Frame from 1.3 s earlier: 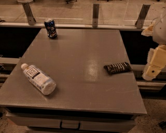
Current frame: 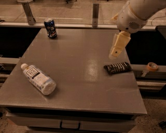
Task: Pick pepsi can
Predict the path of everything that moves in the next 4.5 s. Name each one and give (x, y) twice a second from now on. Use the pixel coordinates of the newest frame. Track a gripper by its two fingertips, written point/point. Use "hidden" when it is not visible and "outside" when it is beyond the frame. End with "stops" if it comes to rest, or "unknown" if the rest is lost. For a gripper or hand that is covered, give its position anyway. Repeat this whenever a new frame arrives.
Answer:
robot gripper: (112, 57)/(111, 20) (100, 54)/(98, 18) (82, 49)/(85, 15) (66, 40)/(73, 12) (51, 35)/(62, 12) (47, 34)/(56, 15) (43, 33)/(51, 18) (43, 32)/(47, 22) (45, 31)/(47, 24) (44, 30)/(46, 23)

